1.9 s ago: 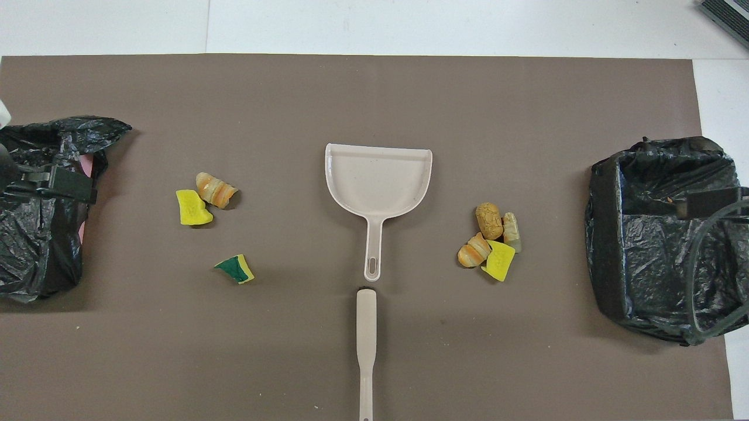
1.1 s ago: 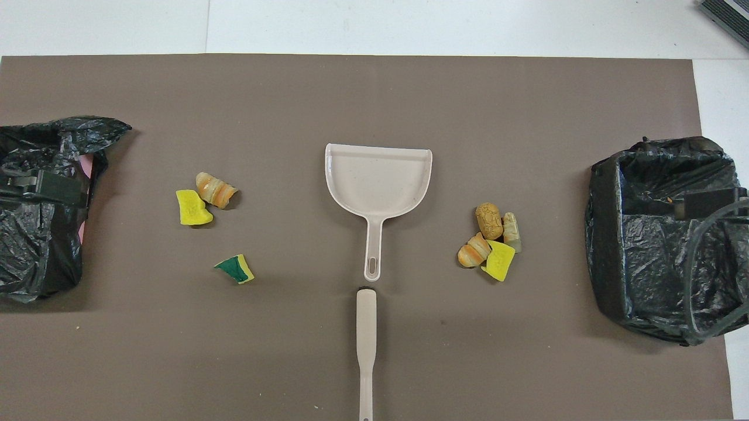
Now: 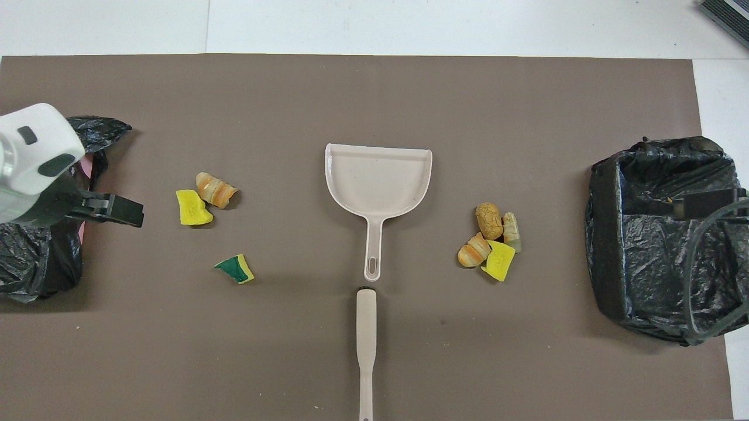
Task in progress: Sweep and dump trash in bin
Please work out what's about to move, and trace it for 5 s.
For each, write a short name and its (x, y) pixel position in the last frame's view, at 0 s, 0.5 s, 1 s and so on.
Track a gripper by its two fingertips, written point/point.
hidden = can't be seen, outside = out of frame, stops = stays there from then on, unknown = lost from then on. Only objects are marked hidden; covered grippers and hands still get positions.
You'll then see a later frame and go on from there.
beige hand brush: (366, 353) (366, 353) (366, 353) (366, 353) (366, 353) (368, 354) (343, 346) (285, 304) (210, 254) (151, 234) (152, 222)
robot's left gripper: (135, 218)/(76, 213) (217, 246)/(161, 237) (309, 291)/(257, 280) (369, 349)/(322, 338) (386, 379)/(342, 367) (378, 384)/(354, 378) (351, 377)/(338, 375) (304, 331)/(291, 332) (224, 278)/(210, 279) (156, 258)/(142, 259) (151, 247)/(138, 246)
robot's right gripper: outside/(681, 211) outside/(681, 211) outside/(681, 211) outside/(681, 211) outside/(681, 211) outside/(681, 211) outside/(681, 211) outside/(681, 211) (747, 222)/(675, 221) (645, 223)/(581, 224) (444, 222)/(393, 217)

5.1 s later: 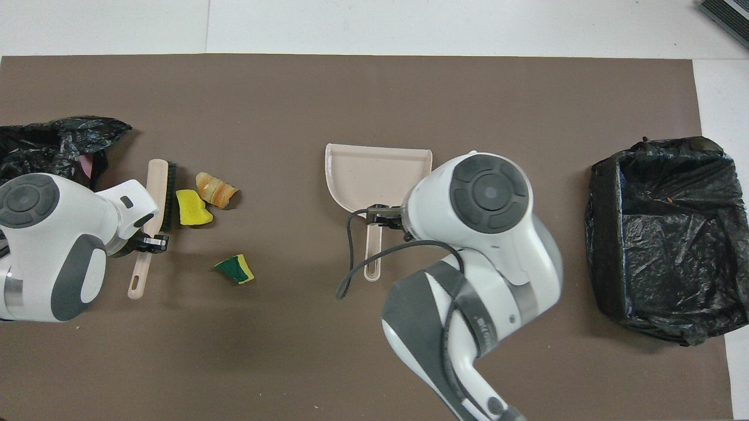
beige dustpan: (378, 187) (378, 187) (378, 187) (378, 186) (391, 164) (393, 204) (394, 247) (388, 259) stops
beige hand brush: (153, 221) (186, 215) (226, 223) (252, 250) (248, 249) (214, 266) (178, 283) (199, 300) (251, 302) (308, 300) (353, 296)
striped bread piece: (215, 189) (238, 196) (279, 208) (312, 239) (318, 250) (318, 250) (318, 250) (318, 250) (320, 248) (333, 235) (359, 223)
yellow sponge piece: (193, 208) (212, 217) (247, 236) (275, 269) (274, 275) (274, 275) (274, 275) (277, 275) (299, 274) (346, 259) (388, 243)
green and yellow sponge piece: (235, 269) (235, 269) (235, 269) hidden (235, 269) (235, 269) (235, 269) (240, 270) (271, 276) (327, 279) (375, 272)
robot's left gripper: (154, 246)/(141, 245) (175, 241)/(165, 235) (205, 248)/(198, 239) (228, 271)/(223, 261) (222, 268)/(218, 257) (167, 275)/(157, 265) (174, 307)/(160, 305) (205, 322)/(192, 324) (264, 321)/(252, 324) (324, 319)/(313, 322) (372, 322)/(359, 323)
robot's right gripper: (430, 225)/(381, 220) (383, 254)/(339, 250) (393, 249)/(351, 244) (381, 248)/(366, 246) (435, 219)/(422, 226) (489, 215)/(483, 230) (465, 239)/(464, 255) (452, 247)/(452, 262) stops

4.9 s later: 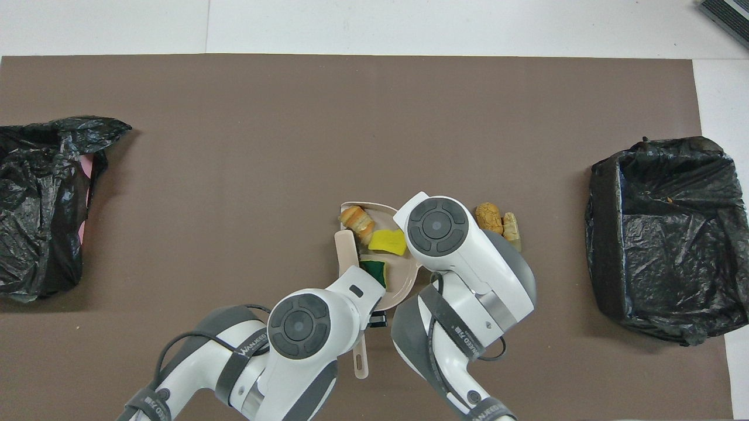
beige dustpan: (384, 258) (384, 258) (396, 242) (498, 231) (619, 221) (716, 245) (743, 265) (743, 264) (732, 262) (719, 261) (716, 260)
beige hand brush: (352, 297) (359, 292) (300, 271) (312, 291) (338, 319) (339, 331) stops
striped bread piece: (358, 222) (365, 224) (379, 212) (479, 199) (597, 187) (688, 209) (703, 232) (699, 237) (672, 242) (641, 249) (642, 249)
yellow sponge piece: (387, 242) (391, 247) (405, 232) (508, 223) (628, 215) (719, 235) (737, 251) (735, 252) (717, 249) (697, 248) (692, 253)
green and yellow sponge piece: (373, 272) (384, 270) (374, 253) (468, 244) (583, 235) (677, 260) (704, 283) (710, 288) (694, 288) (663, 290) (653, 290)
robot's left gripper: (364, 318)/(352, 320) (373, 315)/(360, 316) (310, 288)/(298, 291) (309, 294)/(296, 297) (353, 339)/(341, 342) (349, 354)/(337, 357) (350, 330)/(308, 340) (314, 263)/(269, 276) (239, 208)/(190, 212) (191, 193)/(139, 194) (119, 189)/(62, 187)
robot's right gripper: (450, 250)/(450, 265) (451, 250)/(450, 265) (458, 245)/(457, 260) (547, 217)/(542, 234) (709, 234)/(704, 252) outside outside outside outside outside outside

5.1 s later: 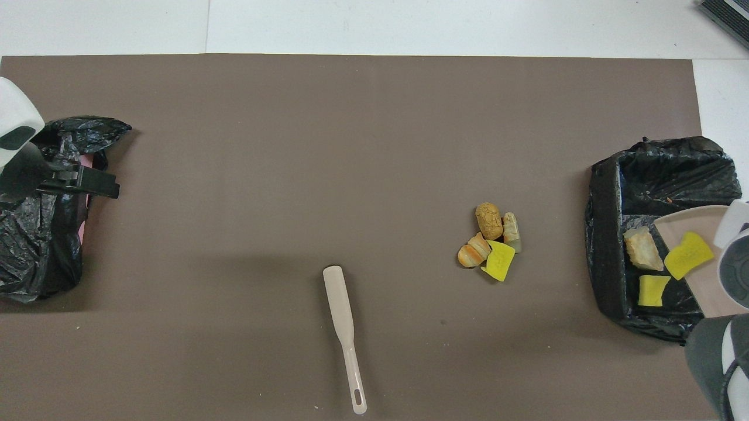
beige dustpan: (714, 262) (705, 269) (748, 269) (748, 280) (662, 262) (549, 202) (446, 166) (373, 151) (347, 149) stops
robot's left gripper: (112, 189)/(53, 187) (92, 198)/(30, 195) (90, 210)/(27, 208) (82, 218)/(17, 215) (78, 218)/(12, 214) (78, 218)/(12, 214) (78, 218)/(12, 214) (78, 218)/(12, 214) (78, 218)/(12, 214) (79, 210)/(13, 207) (129, 190)/(68, 185)
robot's right gripper: outside outside outside outside outside (618, 262)/(602, 274) (469, 233)/(453, 237) (364, 211)/(348, 210) (353, 205)/(338, 205) (366, 209)/(326, 209) (374, 287)/(324, 293)

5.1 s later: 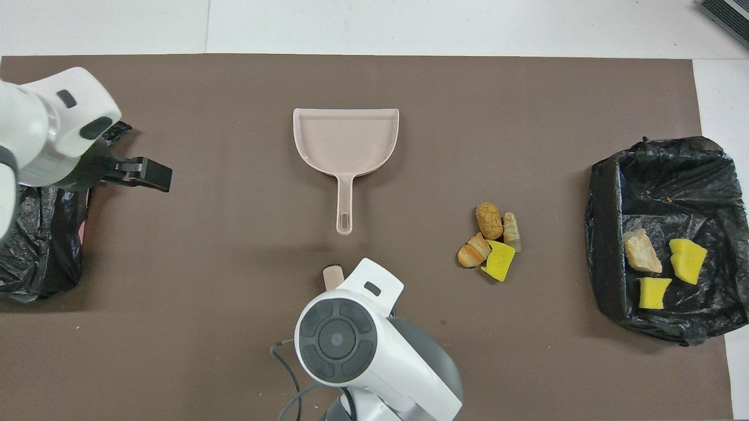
beige dustpan: (345, 150) (345, 150) (345, 150) (345, 150) (341, 149) (332, 147) (307, 140) (311, 162) (320, 174) (342, 206) (365, 231)
beige hand brush: (344, 332) (344, 332) (344, 332) (343, 333) (364, 326) (411, 312) (521, 270) (566, 254) (559, 262) (532, 279) (490, 289)
striped bread piece: (474, 250) (474, 250) (474, 250) (474, 250) (474, 250) (474, 250) (474, 250) (474, 250) (474, 250) (471, 251) (435, 262)
yellow sponge piece: (499, 260) (499, 260) (499, 260) (499, 260) (499, 260) (499, 260) (499, 260) (499, 260) (499, 260) (494, 261) (458, 268)
golden brown nugget: (489, 220) (489, 220) (489, 220) (489, 220) (489, 220) (489, 220) (489, 220) (489, 220) (489, 220) (486, 220) (454, 220)
pale dumpling piece: (511, 232) (511, 232) (511, 232) (511, 232) (511, 232) (511, 232) (511, 232) (511, 232) (511, 232) (506, 231) (469, 238)
robot's left gripper: (164, 183)/(105, 179) (269, 180)/(218, 178) (326, 175)/(280, 177) (356, 191)/(312, 192) (353, 198)/(328, 199) (338, 195)/(323, 195) (293, 193)/(277, 190) (265, 209)/(253, 199) (252, 197)/(248, 182) (275, 213)/(273, 198) (302, 236)/(301, 221)
robot's right gripper: (375, 316)/(325, 325) (377, 357)/(331, 372) (378, 366)/(337, 381) (365, 378)/(353, 382) (372, 373)/(360, 378) (441, 365)/(428, 370) (549, 326)/(534, 330) (590, 306)/(575, 308) (580, 312)/(566, 314) (551, 327)/(538, 328) (502, 342)/(490, 342)

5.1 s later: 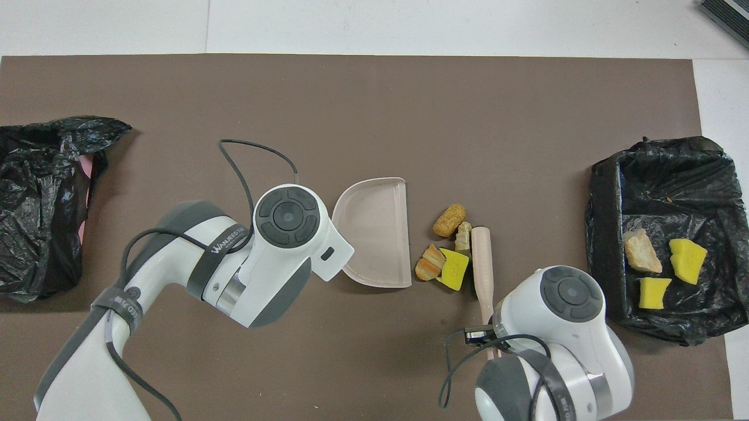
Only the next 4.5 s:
beige dustpan: (367, 234) (386, 251) (386, 251) (385, 251) (382, 250) (375, 246) (349, 221) (308, 188) (243, 153) (153, 165)
beige hand brush: (485, 290) (422, 293) (438, 284) (495, 247) (465, 261) (459, 275) (481, 299) (439, 331) (388, 332) (384, 336)
striped bread piece: (429, 263) (383, 282) (384, 283) (384, 283) (383, 282) (373, 278) (345, 254) (307, 225) (243, 195) (155, 207)
yellow sponge piece: (453, 269) (389, 268) (384, 268) (382, 267) (384, 265) (385, 260) (358, 236) (319, 204) (253, 173) (164, 183)
golden brown nugget: (449, 220) (442, 223) (444, 223) (440, 223) (425, 221) (392, 207) (367, 180) (328, 146) (264, 106) (181, 118)
pale dumpling piece: (463, 239) (395, 240) (390, 239) (387, 238) (381, 238) (364, 235) (337, 211) (297, 179) (232, 143) (148, 154)
robot's left gripper: (305, 240)/(305, 225) (325, 253)/(325, 239) (325, 253)/(326, 239) (324, 255)/(324, 241) (320, 265)/(318, 251) (313, 262)/(312, 247) (285, 236)/(283, 222) (236, 201)/(233, 186) (164, 175)/(161, 158) (70, 183)/(69, 165)
robot's right gripper: (495, 342)/(483, 343) (428, 347)/(416, 347) (454, 338)/(440, 340) (537, 280)/(524, 284) (468, 312)/(456, 316) (482, 319)/(469, 322) (514, 359)/(499, 362) (451, 403)/(435, 404) (396, 387)/(383, 388) (394, 394)/(380, 395)

